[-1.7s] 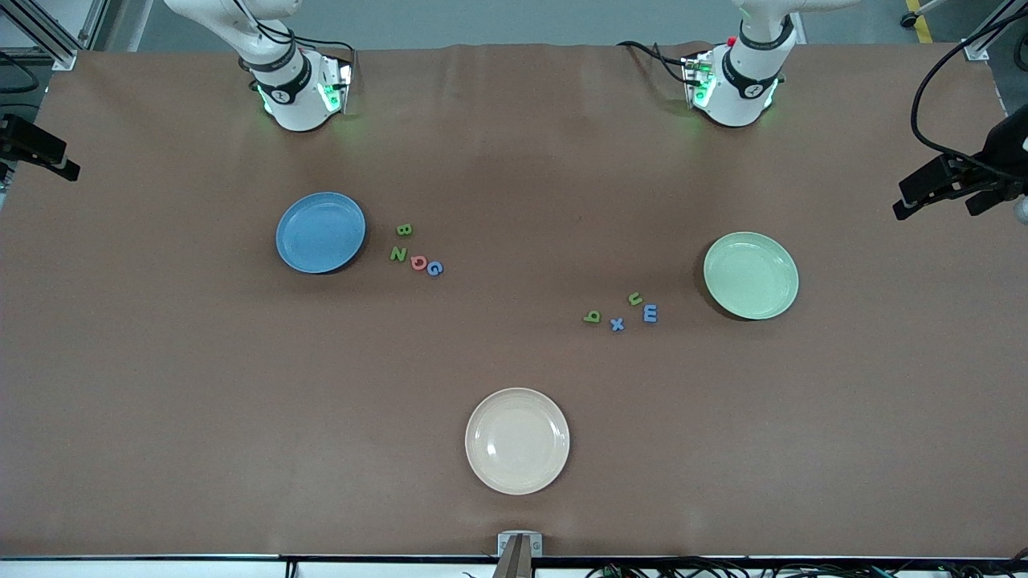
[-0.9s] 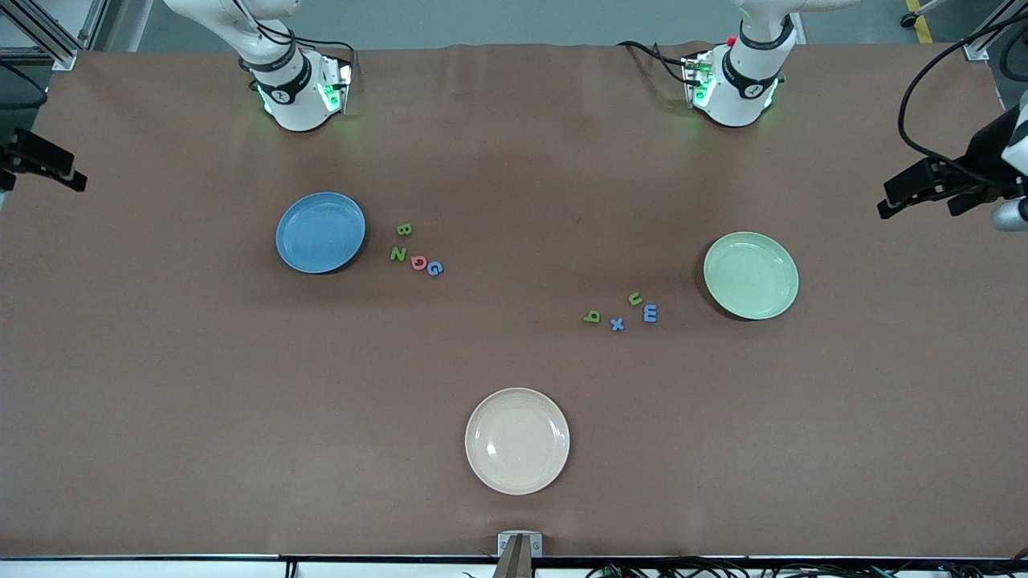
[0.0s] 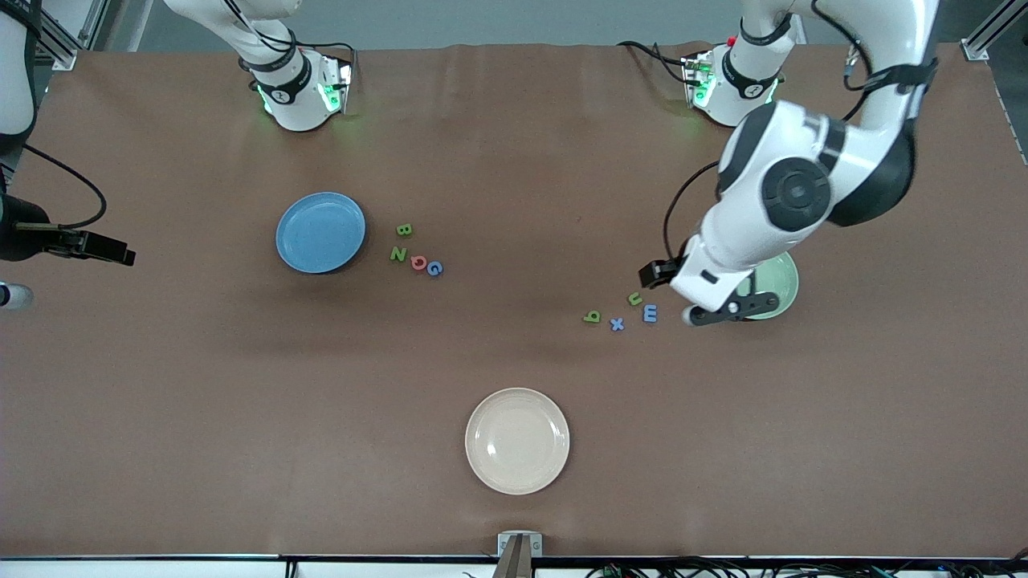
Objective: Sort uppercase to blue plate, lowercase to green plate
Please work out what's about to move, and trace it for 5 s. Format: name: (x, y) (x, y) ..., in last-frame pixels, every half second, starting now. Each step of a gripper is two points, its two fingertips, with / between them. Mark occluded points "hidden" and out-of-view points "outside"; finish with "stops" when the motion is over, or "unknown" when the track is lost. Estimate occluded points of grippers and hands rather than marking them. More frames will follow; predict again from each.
robot's left gripper: (648, 285)/(698, 275) (589, 316)/(632, 303) (570, 320)/(610, 308) (568, 325)/(601, 315) (574, 322)/(607, 319) (573, 322)/(604, 321) (575, 319)/(601, 319) (577, 319)/(596, 319) (583, 323)/(599, 323) (654, 306)/(672, 307) (723, 287)/(740, 290)
robot's right gripper: (75, 251)/(132, 259) (161, 236)/(202, 268) (238, 231)/(263, 273) (330, 220)/(347, 262) (365, 239)/(371, 280) (397, 246)/(397, 284) (407, 254)/(407, 284) (415, 254)/(415, 283) (419, 251)/(419, 279) stops

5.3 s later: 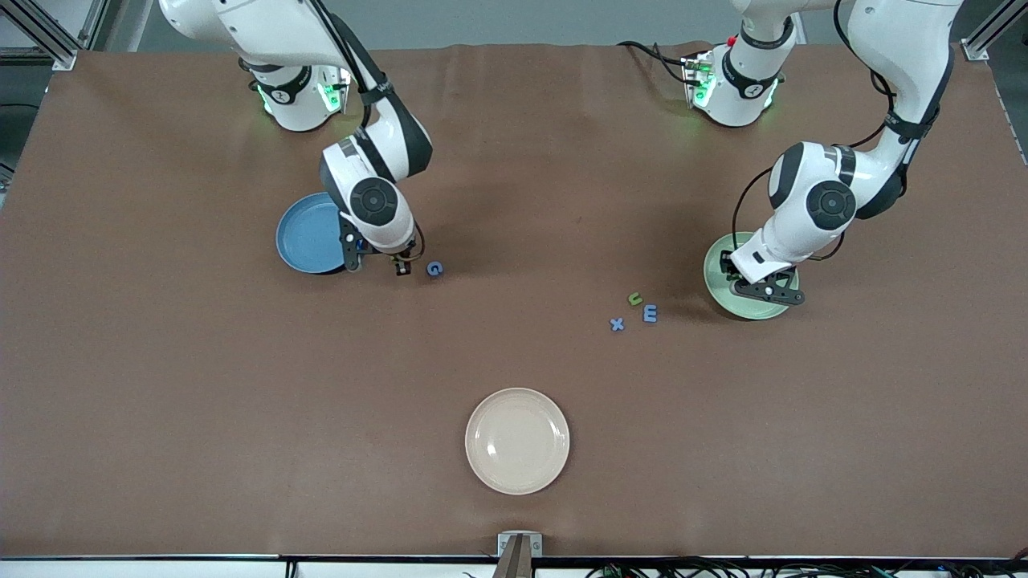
robot's left gripper: (730, 278)/(746, 281) (731, 274)/(747, 278) (720, 276)/(759, 286) (684, 281)/(729, 286) (633, 291)/(675, 287) (635, 316)/(670, 312) (636, 322)/(664, 319) (638, 321)/(661, 319) (639, 319)/(659, 317) (646, 319)/(658, 318) (674, 310)/(687, 310)
robot's right gripper: (403, 244)/(405, 259) (356, 211)/(361, 227) (331, 203)/(336, 219) (329, 218)/(335, 237) (331, 213)/(345, 252) (370, 230)/(383, 267) (409, 242)/(418, 281) (419, 253)/(427, 290) (427, 255)/(434, 289) (431, 257)/(437, 285) (433, 264)/(436, 278)

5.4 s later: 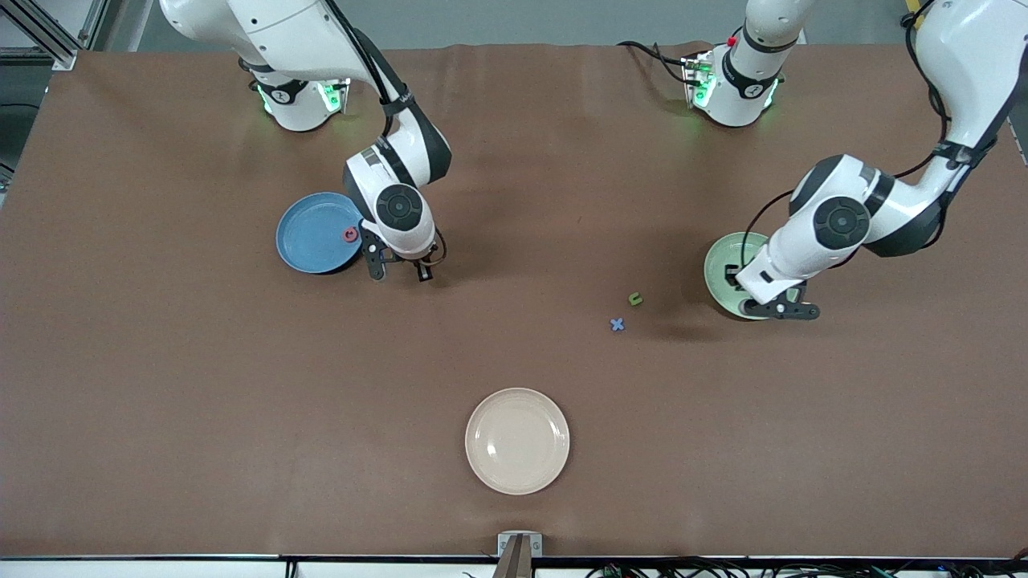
robot's left gripper: (739, 287)/(751, 288) (763, 280)/(775, 282) (760, 278)/(772, 281) (756, 277)/(775, 281) (723, 282)/(767, 288) (650, 299)/(692, 292) (619, 313)/(655, 295) (621, 311)/(650, 296) (626, 306)/(645, 297) (631, 306)/(641, 301) (663, 300)/(674, 296)
robot's right gripper: (420, 252)/(424, 266) (369, 225)/(375, 240) (322, 212)/(329, 227) (310, 203)/(327, 233) (329, 208)/(348, 246) (341, 217)/(364, 253) (328, 228)/(361, 258) (326, 247)/(362, 272) (324, 252)/(361, 275) (331, 253)/(369, 275) (359, 243)/(399, 261)

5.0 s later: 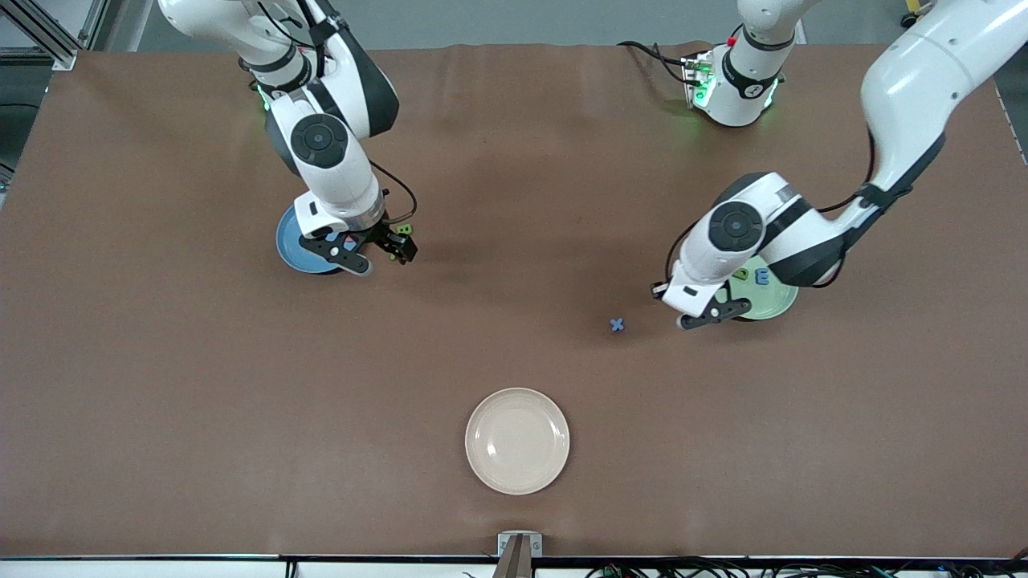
green letter N: (398, 254) (398, 254) (398, 254) (398, 254) (398, 254) (398, 254) (398, 254) hidden hidden (328, 239) (328, 239)
robot's left gripper: (669, 297)/(681, 293) (719, 264)/(731, 264) (725, 260)/(737, 260) (726, 263)/(738, 263) (725, 262)/(739, 262) (706, 273)/(747, 273) (633, 303)/(674, 293) (607, 313)/(644, 300) (599, 328)/(632, 317) (603, 329)/(628, 321) (608, 331)/(622, 326)
robot's right gripper: (362, 243)/(402, 261) (370, 248)/(409, 262) (372, 254)/(410, 264) (377, 256)/(411, 264) (380, 255)/(408, 261) (391, 257)/(404, 260) (386, 251)/(399, 254) (341, 232)/(356, 236) (312, 222)/(327, 226) (300, 222)/(329, 229) (340, 225)/(381, 231)

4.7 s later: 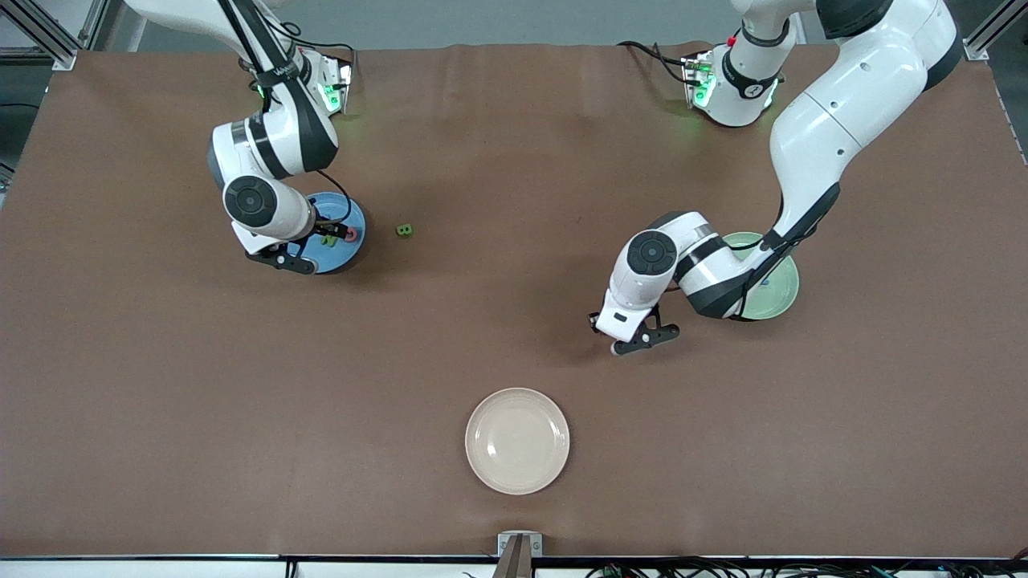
robot's left gripper: (605, 330)/(627, 323) (611, 331)/(621, 328) (630, 324)/(641, 320) (680, 293)/(691, 291) (726, 286)/(737, 286) (750, 291)/(761, 292) (746, 292)/(765, 294) (728, 301)/(771, 303) (719, 309)/(762, 309) stops
robot's right gripper: (297, 221)/(334, 231) (365, 219)/(407, 224) (375, 212)/(409, 233) (364, 215)/(393, 244) (379, 214)/(403, 245) (390, 214)/(410, 244) (395, 215)/(412, 240) stops

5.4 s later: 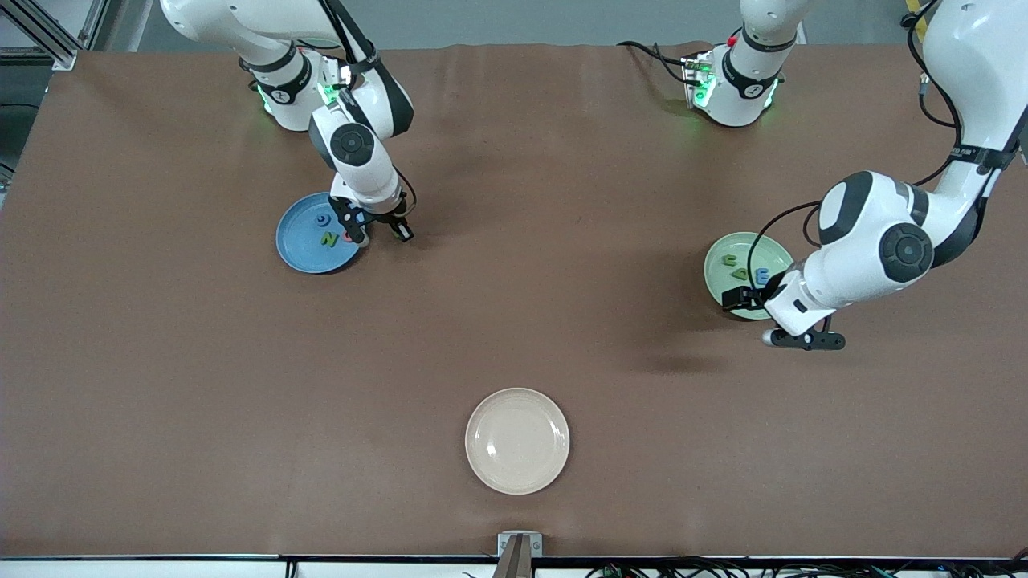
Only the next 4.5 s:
robot's left gripper: (726, 308)/(769, 311) (748, 307)/(792, 310) (782, 305)/(827, 306) (806, 303)/(853, 302) (866, 297)/(919, 293) (921, 284)/(979, 277) (948, 244)/(1014, 236) (947, 243)/(1013, 236) (935, 242)/(1002, 238) (927, 239)/(994, 235)
robot's right gripper: (399, 228)/(405, 237) (389, 221)/(395, 231) (342, 211)/(350, 221) (316, 208)/(328, 220) (310, 202)/(342, 230) (275, 206)/(316, 228) (206, 213)/(259, 220) (167, 222)/(224, 220) (109, 231)/(169, 230) (60, 232)/(125, 234)

